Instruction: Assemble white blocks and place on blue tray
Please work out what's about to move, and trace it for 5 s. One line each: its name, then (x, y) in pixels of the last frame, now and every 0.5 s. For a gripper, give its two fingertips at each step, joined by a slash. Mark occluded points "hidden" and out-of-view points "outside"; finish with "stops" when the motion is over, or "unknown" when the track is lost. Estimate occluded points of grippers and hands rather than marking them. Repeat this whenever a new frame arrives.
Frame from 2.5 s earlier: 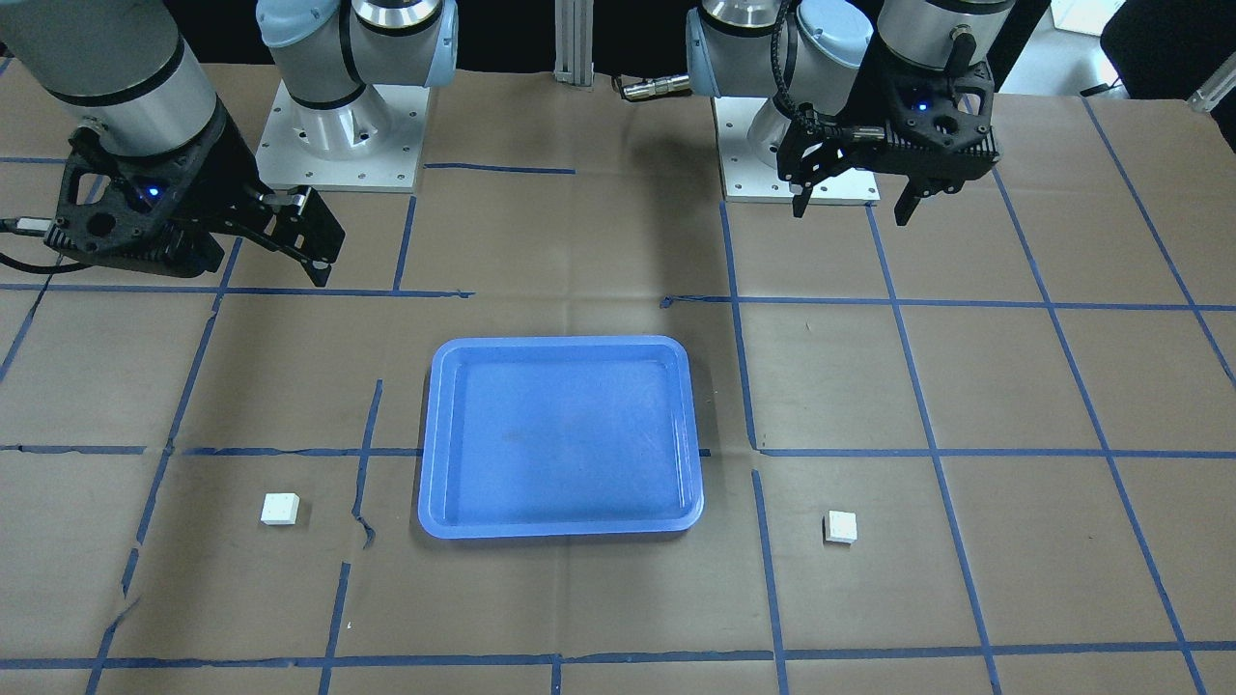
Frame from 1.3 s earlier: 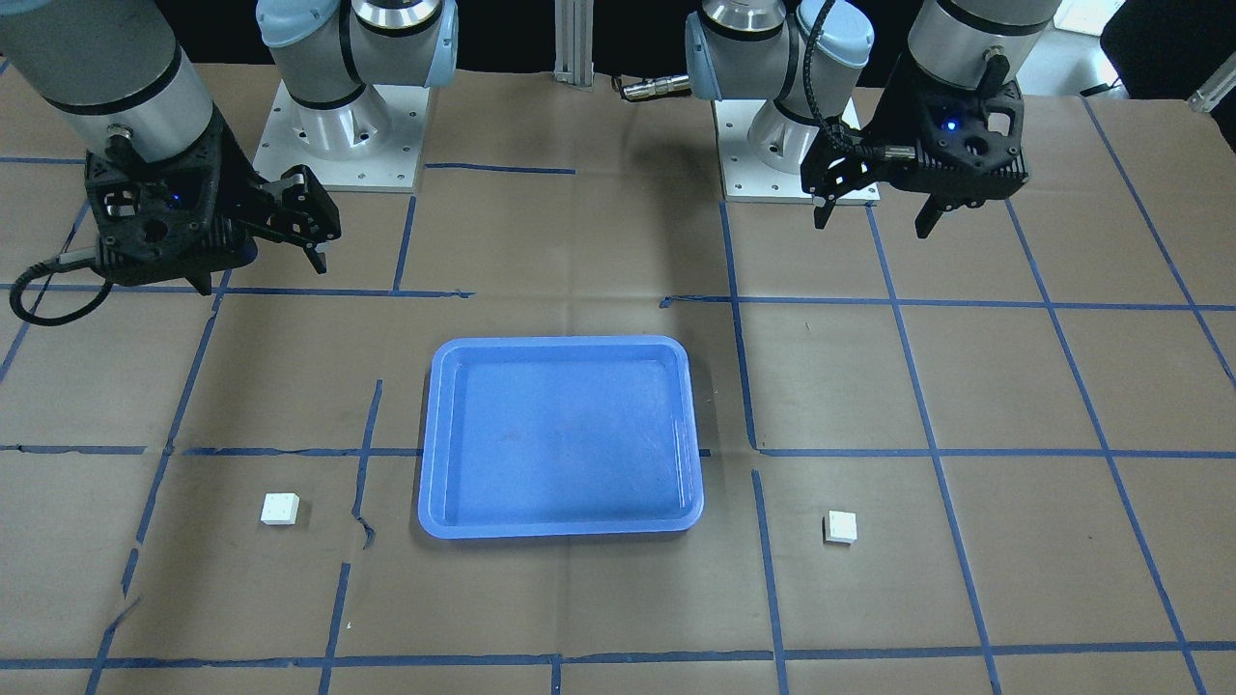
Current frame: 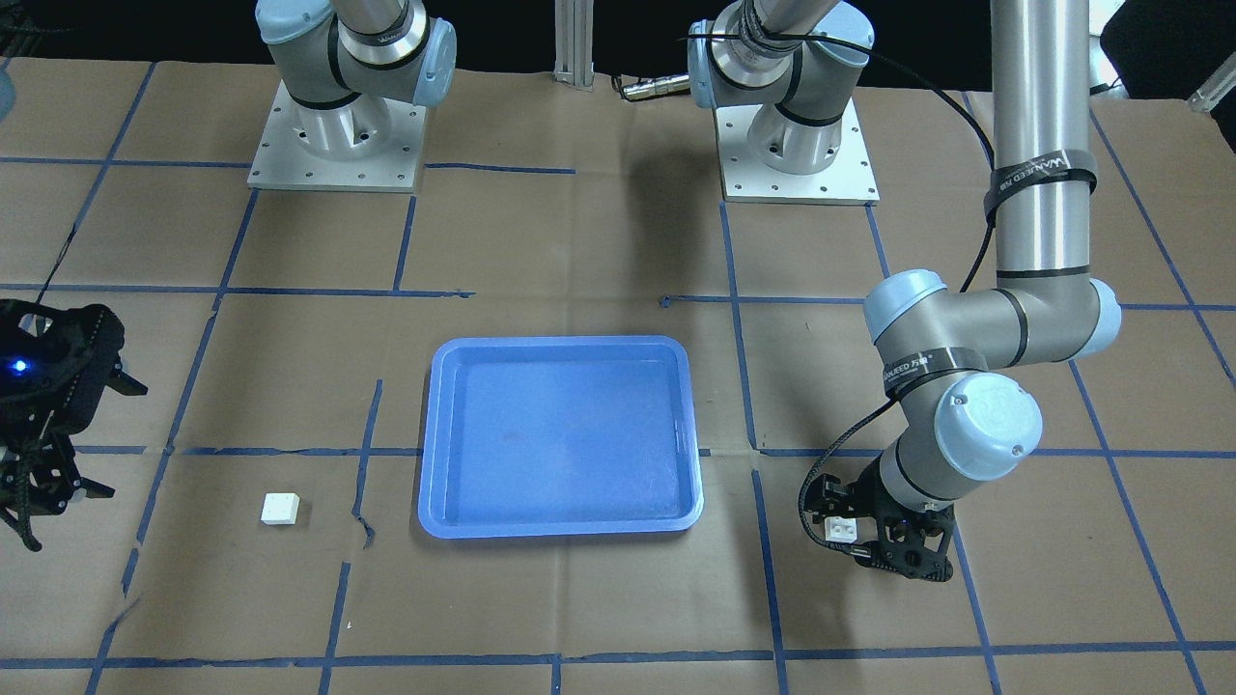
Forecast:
white block: (280, 508) (280, 508) (280, 508) (280, 508) (280, 508) (282, 506) (274, 498) (256, 474) (238, 450) (266, 415) (270, 411)
white block: (840, 527) (840, 527) (840, 527) (840, 527) (762, 505) hidden hidden hidden hidden hidden hidden
robot's left gripper: (889, 533)/(818, 518) (880, 550)/(818, 537) (858, 548)/(820, 539) (848, 534)/(821, 528) (774, 507)/(746, 503) (614, 444)/(586, 444) (567, 414)/(541, 413) (570, 414)/(544, 413) (572, 417)/(546, 415) (580, 424)/(555, 422) (592, 424)/(546, 420)
robot's right gripper: (138, 390)/(102, 484) (185, 453)/(164, 543) (247, 486)/(227, 567) (278, 479)/(261, 553) (289, 469)/(275, 537) (290, 486)/(282, 525) (281, 498)/(275, 527) (248, 505)/(239, 535) (245, 449)/(236, 480) (278, 402)/(270, 431) (280, 399)/(273, 428)

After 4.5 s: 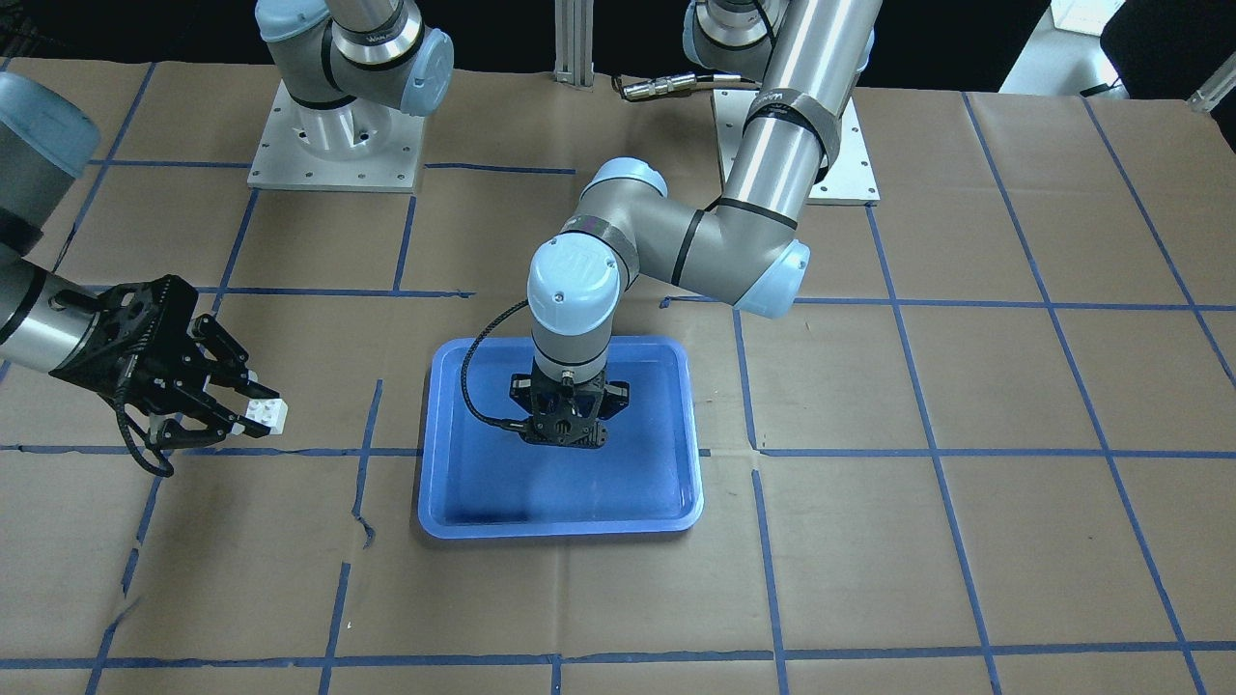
white block: (266, 415) (270, 411) (265, 402) (294, 397) (343, 397) (435, 405) (510, 409) (534, 413) (536, 417) stops
robot's left gripper: (580, 424)/(555, 422) (592, 424)/(546, 420) (604, 425)/(535, 419) (677, 363)/(596, 361) (808, 236)/(718, 233) (836, 202)/(743, 200) stops
robot's right gripper: (278, 402)/(270, 431) (280, 399)/(273, 428) (275, 391)/(267, 420) (288, 380)/(279, 409) (357, 386)/(351, 415) (452, 394)/(448, 421) (512, 398)/(508, 424) (545, 405)/(543, 430) (544, 409)/(542, 433) (546, 406)/(544, 431) (554, 402)/(552, 427)

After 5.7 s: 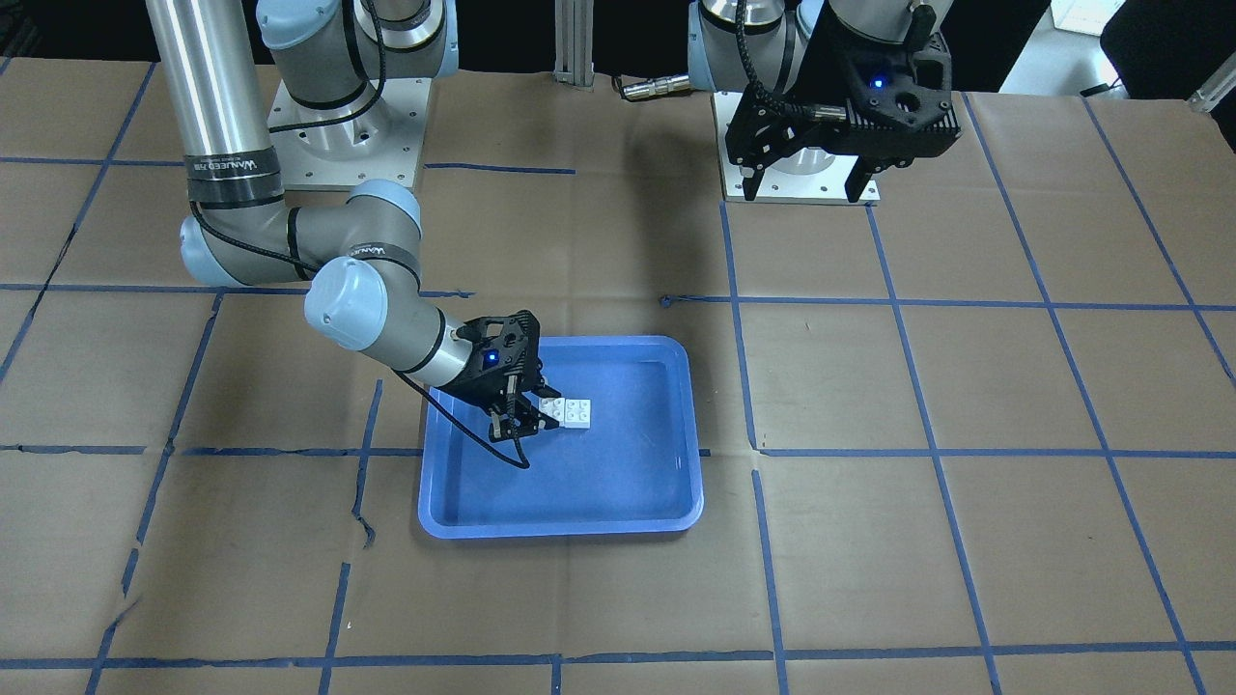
robot's right gripper: (557, 400)/(556, 425) (558, 401)/(556, 425) (559, 399)/(557, 423) (560, 402)/(557, 426) (560, 402)/(557, 426) (560, 400)/(557, 426) (560, 398)/(556, 428) (560, 396)/(555, 430) (555, 383)/(542, 447) (536, 382)/(516, 449) (477, 341)/(431, 409)

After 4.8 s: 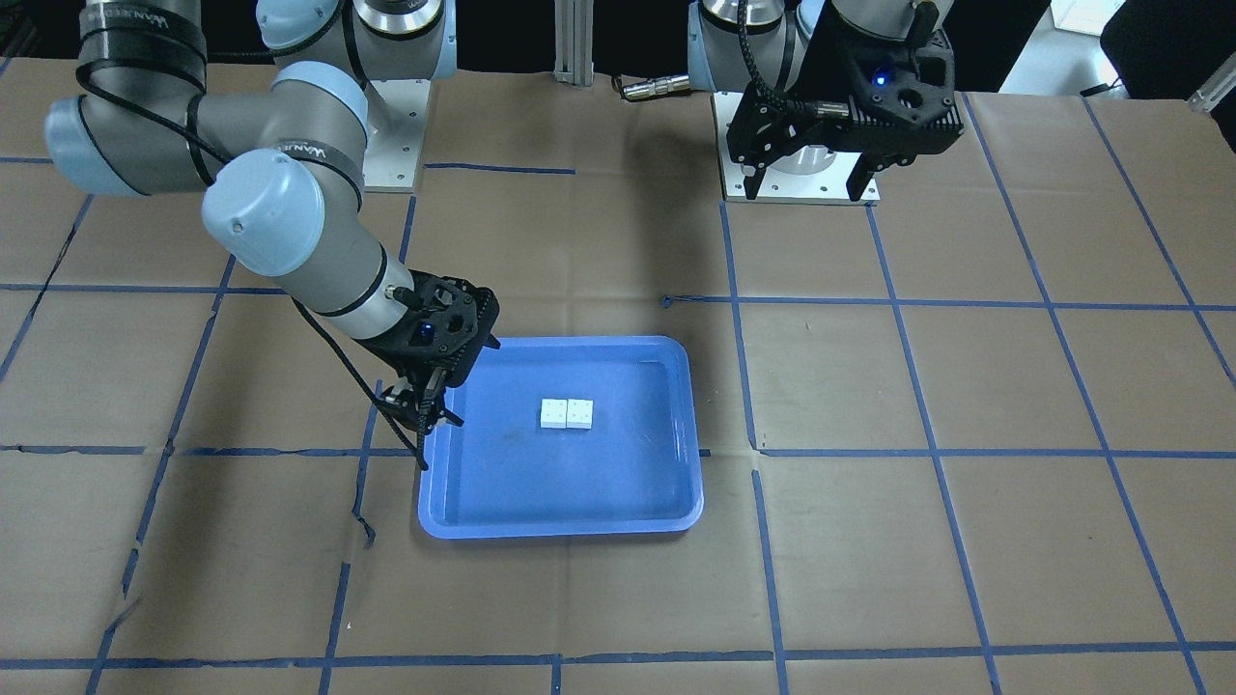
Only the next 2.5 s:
robot's right gripper: (501, 354)/(469, 424) (432, 315)/(357, 363) (337, 267)/(240, 277) (337, 231)/(239, 225) (351, 235)/(254, 227) (345, 240)/(249, 231)

